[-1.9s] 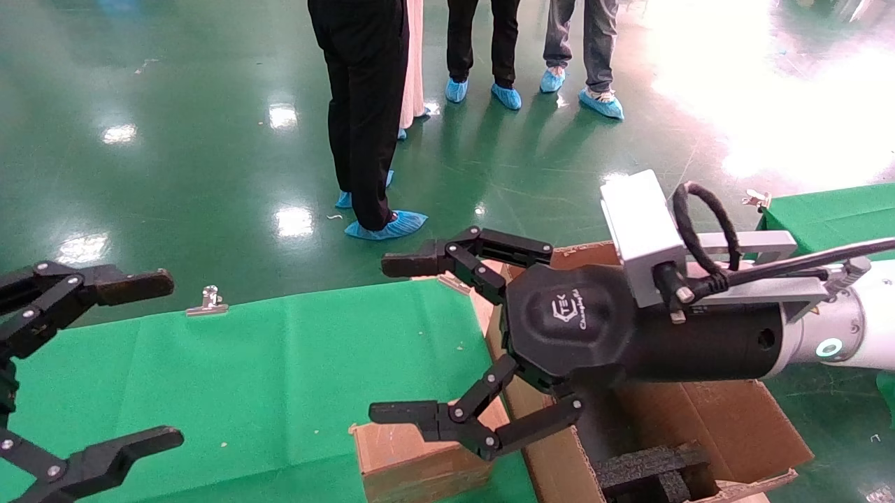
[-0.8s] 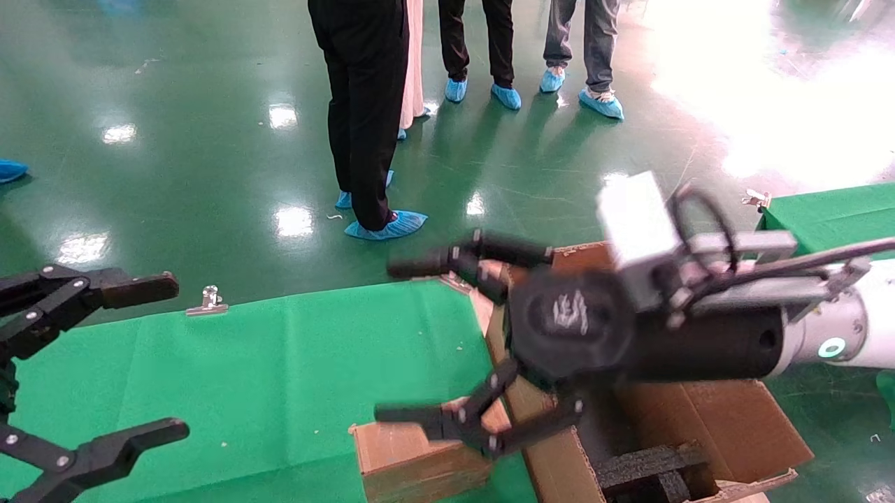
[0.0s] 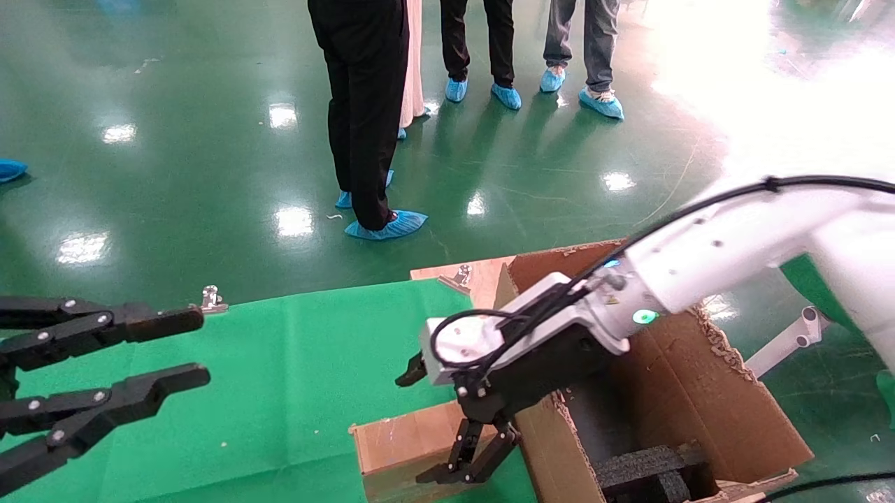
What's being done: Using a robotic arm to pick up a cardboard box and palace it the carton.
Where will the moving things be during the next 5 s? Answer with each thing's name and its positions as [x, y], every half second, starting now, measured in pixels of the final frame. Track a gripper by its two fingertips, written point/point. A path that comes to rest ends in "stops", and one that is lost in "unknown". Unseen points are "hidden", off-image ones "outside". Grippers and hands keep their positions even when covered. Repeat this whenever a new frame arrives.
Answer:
small brown cardboard box: [427, 451] [427, 451] [427, 451] [427, 451] [428, 449] [422, 436] [407, 271] [474, 215] [603, 252] [663, 316] [687, 317]
robot's left gripper: [98, 394]/[94, 342] [101, 373]/[100, 359] [100, 376]/[99, 356] [94, 403]/[90, 335] [75, 440]/[69, 314] [65, 453]/[59, 309] stops
robot's right gripper: [425, 473]/[404, 399] [450, 459]/[421, 396] [454, 452]/[423, 392] [449, 451]/[423, 400] [439, 442]/[425, 414] [423, 389]/[416, 374] [420, 260]/[415, 245] [506, 207]/[502, 193] [633, 261]/[630, 247] [684, 291]/[685, 280] [693, 298]/[697, 290]

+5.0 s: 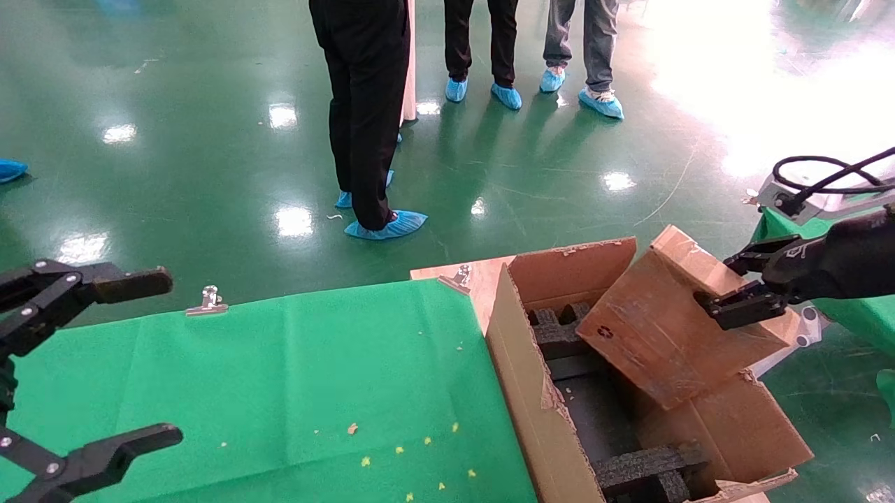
small brown cardboard box: [687, 317] [695, 323] [694, 330] [703, 343] [700, 350] [684, 354] [673, 361] [671, 374] [669, 381] [668, 387] [666, 392]
robot's right gripper: [693, 298]/[697, 290] [699, 306]/[703, 298] [706, 316]/[712, 311] [712, 318]/[720, 316] [703, 319]/[712, 317] [687, 325]/[696, 323] [676, 334]/[684, 332] [670, 354]/[678, 352] [667, 369]/[674, 366] [668, 379]/[675, 376] [666, 382]/[675, 379]

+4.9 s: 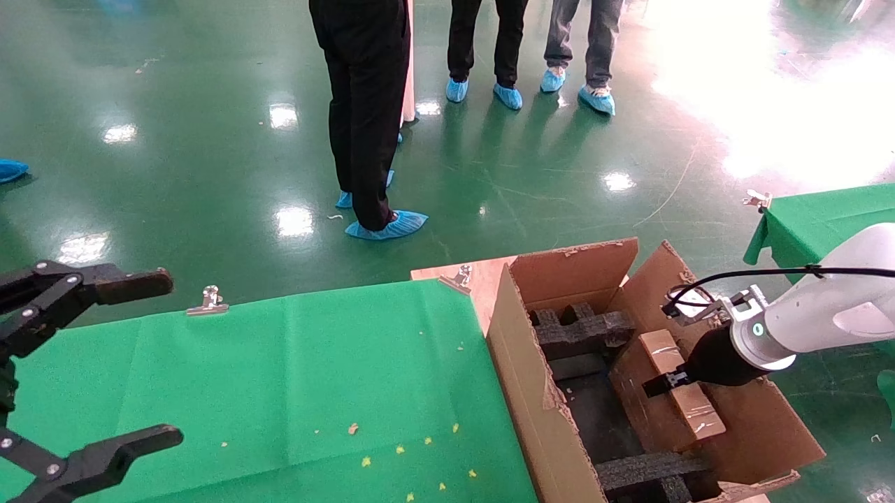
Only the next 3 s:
small brown cardboard box: [667, 391] [663, 393] [635, 397] stops
robot's right gripper: [667, 382]/[675, 379] [665, 382]/[679, 376] [655, 364]/[684, 353] [603, 276]/[640, 259] [509, 236]/[542, 209] [474, 243]/[506, 211] [420, 272]/[447, 230]

